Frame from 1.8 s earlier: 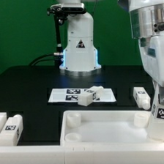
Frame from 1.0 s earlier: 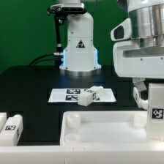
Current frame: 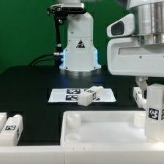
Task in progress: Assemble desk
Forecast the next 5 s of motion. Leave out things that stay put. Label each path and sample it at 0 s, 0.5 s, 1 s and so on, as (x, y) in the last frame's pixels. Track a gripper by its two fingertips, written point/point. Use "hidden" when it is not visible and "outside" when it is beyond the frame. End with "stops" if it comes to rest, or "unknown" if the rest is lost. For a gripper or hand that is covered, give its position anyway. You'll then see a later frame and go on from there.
gripper: (151, 99)/outside (160, 99)/outside (149, 98)/outside (141, 99)/outside (146, 99)/outside (151, 97)/outside (151, 97)/(163, 99) (158, 97)/(162, 100) (148, 100)/outside (146, 98)/outside (143, 98)/outside

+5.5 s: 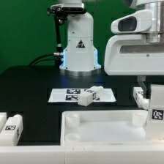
white table leg: (157, 112) (155, 112) (153, 113) (154, 113) (153, 113) (151, 113) stops
white tabletop: (112, 129) (112, 129) (110, 128) (109, 125) (109, 126) (109, 128) stops
gripper: (151, 98)/outside (152, 97)/(163, 100) (153, 97)/(159, 100) (161, 98)/(161, 101) outside outside outside outside (152, 86)/outside (144, 88)/outside (138, 90)/outside

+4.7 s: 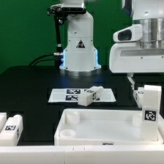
white table leg: (141, 98) (141, 98) (141, 98) (141, 98) (142, 96) (143, 94) (143, 93) (142, 96) (139, 97) (137, 97) (132, 98)
gripper: (140, 89)/outside (138, 91)/outside (132, 93)/(156, 91) (134, 98)/(156, 97) (134, 101)/(154, 101) (143, 99)/(153, 98) (146, 96)/(153, 94) (150, 97)/(150, 94) (151, 97)/(145, 94) (149, 97)/(141, 95) (142, 97)/(133, 94)

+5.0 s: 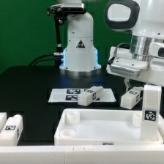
white table leg: (132, 98) (131, 98) (130, 102) stops
gripper: (142, 97)/(133, 94) (140, 97)/(131, 94) (144, 96)/(124, 90) (146, 91)/(125, 84) (141, 91)/(128, 84) (133, 91)/(131, 85) (126, 89)/(139, 86) (124, 86)/(146, 87) (120, 89)/(146, 91) (115, 90)/(141, 93) (115, 94)/(141, 95)

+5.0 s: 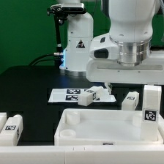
white table leg: (130, 102) (130, 102) (130, 102) (130, 102) (130, 102) (130, 102) (128, 102) (126, 102) stops
gripper: (115, 94)/(141, 95) (112, 94)/(137, 96) (112, 95)/(137, 98) (117, 95)/(142, 98) (115, 93)/(138, 97) (113, 94)/(136, 99) (114, 98)/(136, 104) (120, 98)/(129, 101) (118, 72)/(118, 72) (115, 74)/(118, 74) (117, 77)/(138, 79)

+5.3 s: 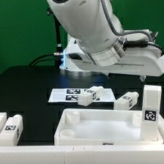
white table leg: (126, 102) (126, 102) (126, 102) (126, 102) (126, 102) (126, 102) (120, 89) (115, 76) (109, 63) (94, 73) (84, 83)
gripper: (115, 78)/(140, 80) (115, 92)/(139, 95) (112, 96)/(133, 99) (107, 95)/(127, 100) (111, 101)/(131, 106) (115, 101)/(130, 105) (118, 99)/(127, 101) (105, 78)/(114, 78) (97, 62)/(108, 60) (101, 56)/(114, 54) (70, 73)/(84, 71)

